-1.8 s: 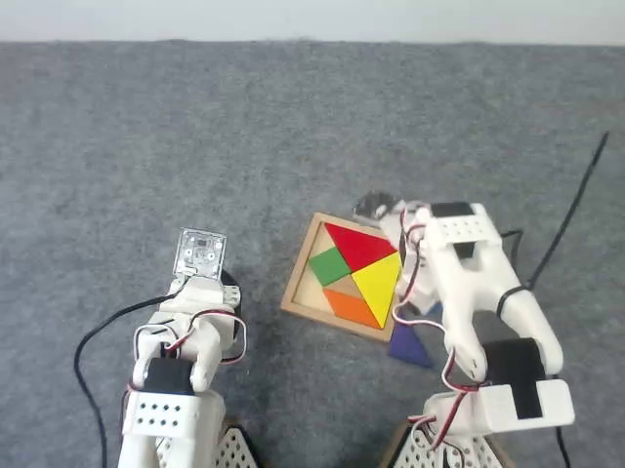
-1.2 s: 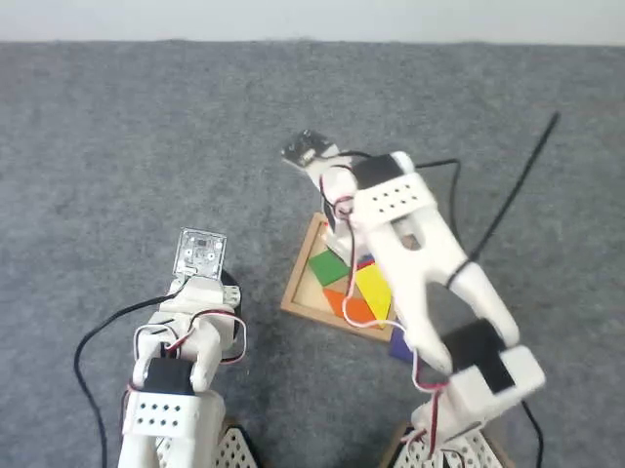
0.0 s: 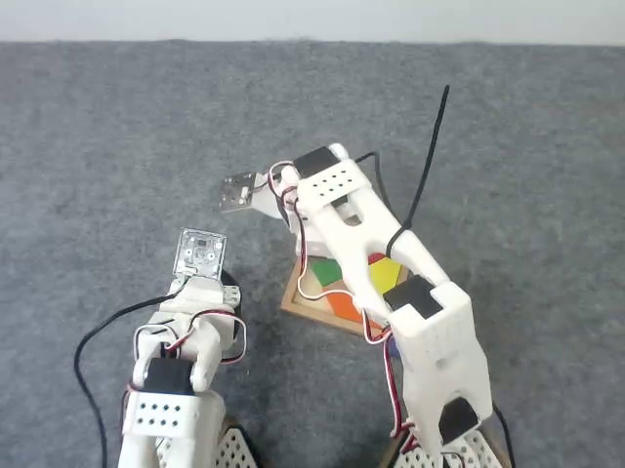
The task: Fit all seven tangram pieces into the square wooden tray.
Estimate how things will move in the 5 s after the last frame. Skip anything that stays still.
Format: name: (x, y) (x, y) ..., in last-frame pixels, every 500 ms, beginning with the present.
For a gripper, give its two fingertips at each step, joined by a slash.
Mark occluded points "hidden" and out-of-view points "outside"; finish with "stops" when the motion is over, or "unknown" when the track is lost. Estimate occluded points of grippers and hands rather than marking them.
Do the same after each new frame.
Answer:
small blue triangle: hidden (331, 244) (328, 245) (325, 246) (321, 247) (317, 249) (316, 250) (314, 251) hidden hidden hidden
right gripper: (331, 254)/(337, 230) (329, 208)/(341, 187) (341, 222)/(351, 208) (352, 256)/(358, 247) (342, 254)/(349, 245) (333, 253)/(340, 244) (328, 255)/(335, 246) (322, 262)/(328, 254) (321, 262)/(328, 253) (323, 259)/(330, 250) (318, 265)/(325, 256)

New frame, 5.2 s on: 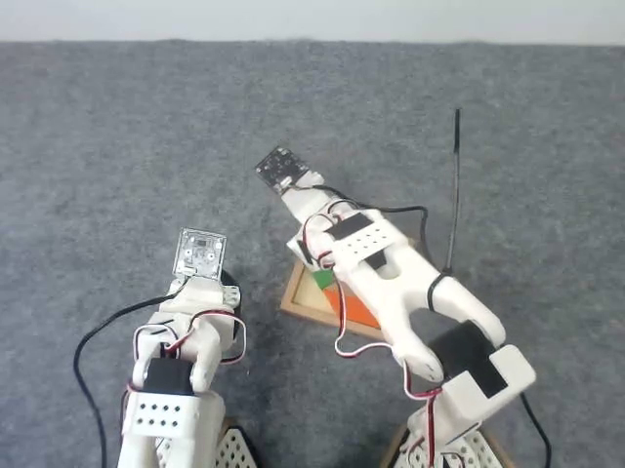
purple triangle: hidden hidden (407, 344) (407, 344) (407, 344) hidden hidden hidden hidden (420, 340) hidden
right gripper: (316, 268)/(323, 259) (354, 277)/(361, 269) (394, 307)/(402, 297) (404, 340)/(418, 326) (401, 353)/(421, 333) (389, 359)/(416, 333) (412, 352)/(435, 333) (409, 352)/(432, 332) (408, 352)/(431, 331) (409, 355)/(431, 334) (406, 360)/(427, 339)

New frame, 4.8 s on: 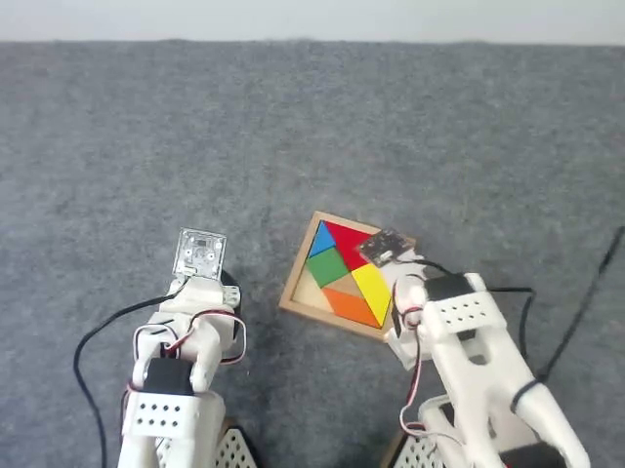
purple triangle: hidden hidden hidden (415, 320) hidden hidden hidden hidden hidden hidden (310, 292)
right gripper: (410, 360)/(431, 339) (399, 360)/(421, 338) (405, 352)/(425, 332) (403, 330)/(423, 311) (334, 310)/(352, 289) (317, 307)/(335, 286) (299, 305)/(318, 284) (297, 306)/(314, 284) (299, 307)/(316, 284) (301, 305)/(319, 285) (323, 282)/(341, 262)

